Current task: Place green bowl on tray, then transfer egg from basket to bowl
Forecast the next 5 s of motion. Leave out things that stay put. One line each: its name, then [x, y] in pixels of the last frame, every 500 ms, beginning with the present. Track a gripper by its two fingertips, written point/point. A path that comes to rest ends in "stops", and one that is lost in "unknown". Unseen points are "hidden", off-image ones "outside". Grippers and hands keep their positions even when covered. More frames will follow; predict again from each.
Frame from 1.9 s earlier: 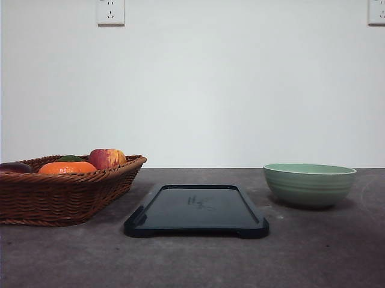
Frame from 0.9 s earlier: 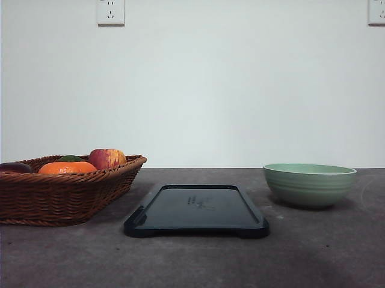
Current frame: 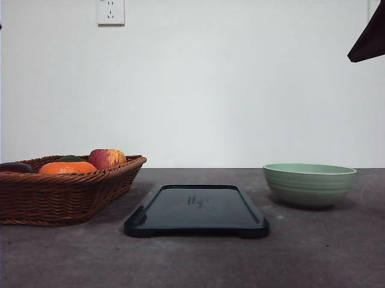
green bowl: [309, 185] [309, 185] [309, 185] [309, 185] [309, 185] [298, 163] [256, 98] [215, 98] [201, 157] [197, 177] [194, 183]
robot's left gripper: outside/[2, 29] outside/[8, 26] outside/[9, 26] outside/[10, 24] outside/[10, 24] outside/[10, 24] outside/[10, 24] outside/[10, 24] outside/[10, 24] outside/[9, 25] outside/[7, 27]
robot's right gripper: [345, 58]/[350, 60] [349, 71]/[371, 78] [348, 88]/[373, 94] [343, 137]/[366, 142] [347, 184]/[349, 184] [336, 166]/[337, 166] [288, 101]/[288, 101] [246, 93]/[246, 93] [231, 160]/[232, 160] [228, 175]/[235, 176] [228, 161]/[239, 164]

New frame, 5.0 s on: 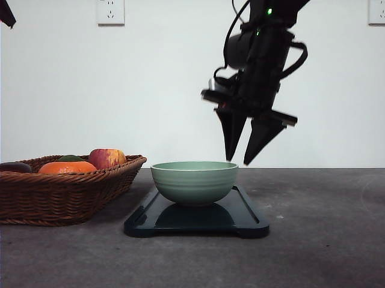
brown egg: hidden hidden hidden hidden hidden hidden hidden hidden hidden [65, 159] [113, 117]
robot's left gripper: outside/[7, 27] outside/[7, 27] outside/[11, 36] [33, 88]/[60, 79] [60, 132]/[85, 128] [58, 171]/[83, 168] [56, 175]/[82, 173] [55, 188]/[80, 186] [62, 188]/[73, 187] [64, 157]/[75, 157] [104, 112]/[114, 111]
robot's right gripper: [228, 164]/[239, 167] [229, 117]/[241, 120] [274, 115]/[286, 117] [293, 121]/[305, 123] [295, 121]/[308, 123] [295, 121]/[308, 123] stops

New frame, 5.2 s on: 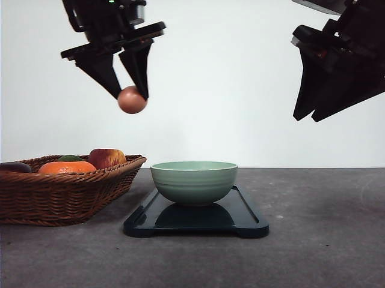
brown egg: [132, 100] [159, 100] [180, 140] [191, 167] [194, 178] hidden hidden hidden hidden hidden hidden
robot's left gripper: [122, 104]/[132, 102] [154, 97]/[166, 95] [177, 132]/[190, 130] [190, 167]/[204, 166] [195, 183]/[208, 182] [195, 187]/[208, 187] [188, 190]/[214, 190] [190, 111]/[216, 105] [167, 32]/[192, 20] [103, 65]/[130, 54] [38, 115]/[68, 107]
robot's right gripper: [293, 119]/[306, 121] [293, 119]/[305, 121] [295, 122]/[308, 124] [295, 122]/[308, 124] [298, 125]/[311, 127] [298, 126]/[311, 127] [302, 130]/[315, 132] stops

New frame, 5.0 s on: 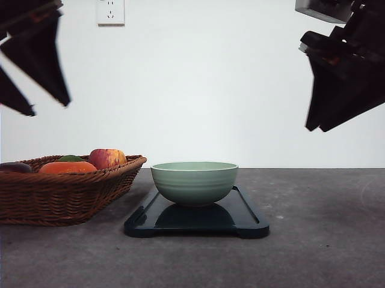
robot's left gripper: [52, 112]/[53, 112] [52, 112]/[52, 112] outside outside stops
robot's right gripper: [309, 131]/[309, 131] [308, 130]/[309, 130] [308, 130]/[309, 130] [308, 130]/[309, 130] [307, 129]/[308, 130] [344, 97]/[345, 97] outside outside stops

